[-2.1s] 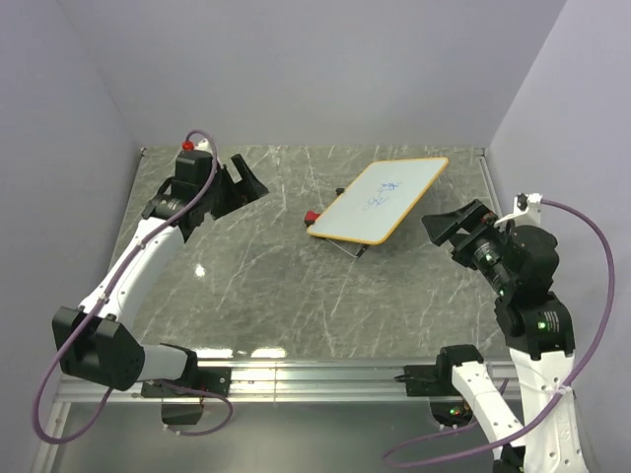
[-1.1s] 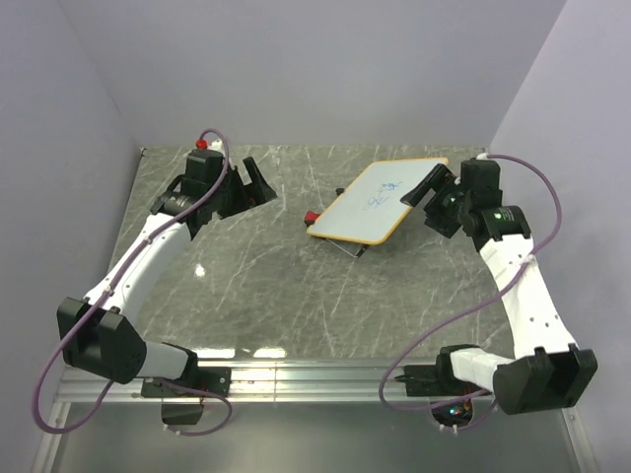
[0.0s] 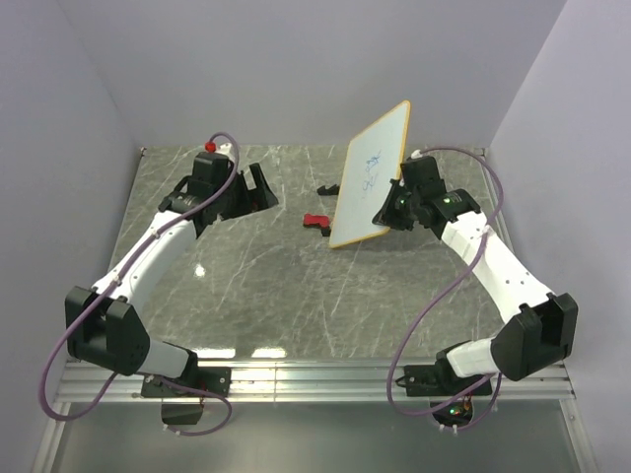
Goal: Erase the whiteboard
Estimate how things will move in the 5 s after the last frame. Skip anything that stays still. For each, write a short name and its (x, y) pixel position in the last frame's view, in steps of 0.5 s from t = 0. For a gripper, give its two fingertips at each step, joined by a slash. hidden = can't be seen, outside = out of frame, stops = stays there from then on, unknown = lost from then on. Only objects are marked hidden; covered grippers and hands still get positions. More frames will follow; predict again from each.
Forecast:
yellow-framed whiteboard: (370, 178) (374, 180) (387, 190) (394, 192) (393, 190) (392, 188) (391, 186) (393, 186) (397, 193) (399, 200) (400, 204)
red bone-shaped eraser: (315, 221) (315, 221) (315, 221) (315, 221) hidden hidden hidden hidden (310, 253) stops
wire easel stand with black feet: (350, 211) (357, 208) (374, 206) (384, 206) stops
robot's left gripper: (247, 210)/(277, 201) (286, 202)/(316, 204) (302, 193)/(324, 207) (303, 204)/(317, 217) (308, 214)/(321, 228) (312, 215)/(321, 224) (310, 218)/(311, 220) (304, 229)/(306, 230) (296, 245)/(315, 255) (313, 243)/(329, 252) (302, 240)/(315, 248)
robot's right gripper: (378, 221)/(378, 221) (382, 223)/(382, 223) (394, 233)/(394, 233) (404, 236)/(404, 236) (401, 230)/(401, 230) (401, 230)/(401, 230) (400, 228)/(400, 228) (398, 228)/(398, 228) (403, 240)/(403, 240) (407, 248)/(407, 248) (409, 252)/(409, 252)

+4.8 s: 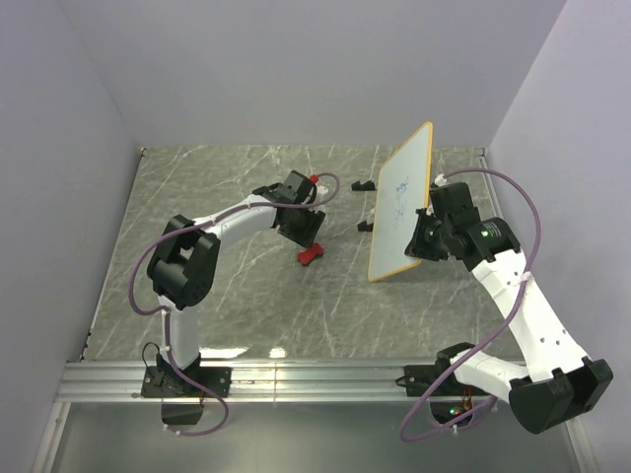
yellow-framed whiteboard: (400, 204) (400, 204) (403, 205) (402, 204) (400, 201) (398, 198) (397, 196) (391, 210) (375, 218) (359, 228) (356, 245)
red bone-shaped eraser: (311, 255) (311, 255) (307, 258) (304, 257) (301, 257) (301, 257) (300, 258) (321, 233) (363, 214) (374, 220) (345, 204)
robot's left gripper: (298, 240)/(312, 247) (303, 247)/(315, 255) (308, 253)/(320, 262) (303, 249)/(318, 261) (296, 250)/(312, 261) (295, 252)/(311, 263) (295, 258)/(304, 265) (312, 243)/(317, 245) (361, 196)/(367, 199) (375, 229)/(381, 232) (321, 197)/(328, 199)
robot's right gripper: (409, 252)/(409, 252) (409, 252)/(409, 252) (410, 253)/(410, 253) (409, 252)/(409, 252) (406, 249)/(406, 249) (404, 245)/(404, 245) (404, 244)/(404, 244) (403, 250)/(403, 250) (397, 270)/(397, 270) (382, 275)/(382, 275) (388, 301)/(388, 301)

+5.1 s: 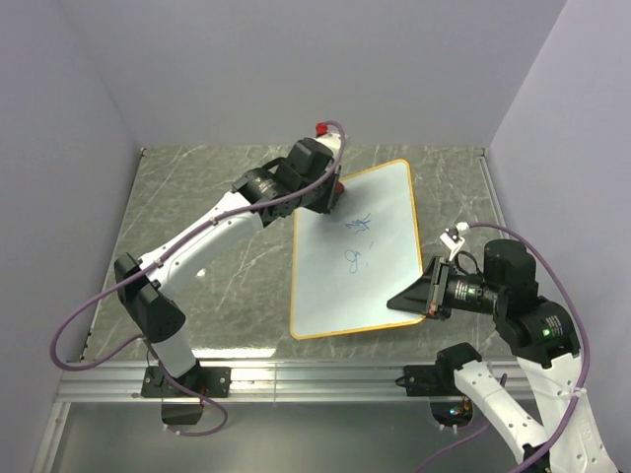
yellow-framed whiteboard: (356, 251) (354, 249) (354, 248) (352, 259) (350, 256) (353, 251) (371, 193) (390, 178) (395, 181) (393, 166) (392, 171)
red bone-shaped eraser: (333, 195) (377, 248) (339, 207) (368, 241) (327, 263) (350, 273) (307, 215) (272, 224) (261, 242) (264, 244) (272, 242)
robot's left gripper: (329, 200)/(336, 202) (371, 253)/(376, 258) (324, 199)/(329, 202) (368, 249)/(372, 254) (322, 263)/(327, 267) (351, 279)/(355, 284) (303, 208)/(309, 210) (261, 228)/(268, 229) (255, 245)/(262, 245) (258, 248)/(264, 249) (267, 245)/(274, 246)
robot's right gripper: (388, 302)/(388, 302) (384, 294)/(384, 294) (384, 294)/(384, 294) (383, 304)/(383, 304) (381, 299)/(381, 299) (383, 300)/(383, 300) (399, 254)/(399, 254) (408, 202)/(408, 202) (407, 202)/(407, 202) (402, 191)/(402, 191) (403, 195)/(403, 195)

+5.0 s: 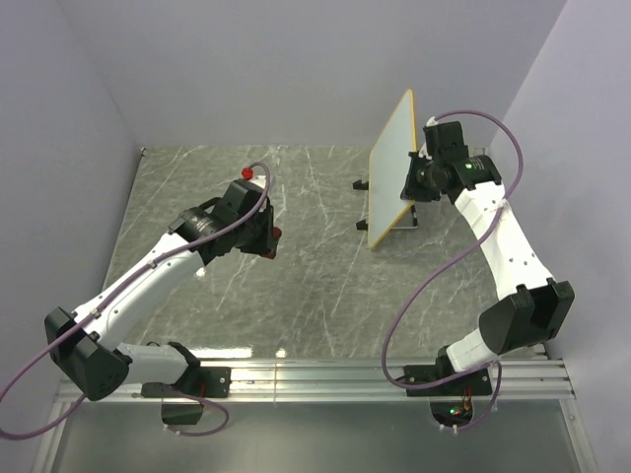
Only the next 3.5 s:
yellow-framed whiteboard: (392, 170) (388, 179) (396, 186) stops
red bone-shaped eraser: (272, 242) (277, 238) (288, 227) (301, 221) (301, 220) (307, 228) stops
wire easel stand with black feet: (387, 205) (387, 205) (383, 208) (375, 207) stops
robot's left gripper: (267, 245)/(274, 246) (273, 241)/(279, 241) (286, 229)/(292, 230) (299, 223)/(305, 223) (273, 219)/(304, 220) (261, 214)/(294, 213) (224, 210)/(260, 199) (200, 211)/(238, 198)
robot's right gripper: (403, 195)/(403, 195) (400, 203)/(400, 203) (402, 211)/(421, 218) (406, 204)/(427, 211) (410, 208)/(441, 219) (423, 207)/(456, 220) (424, 222)/(454, 232) (423, 242)/(454, 252)

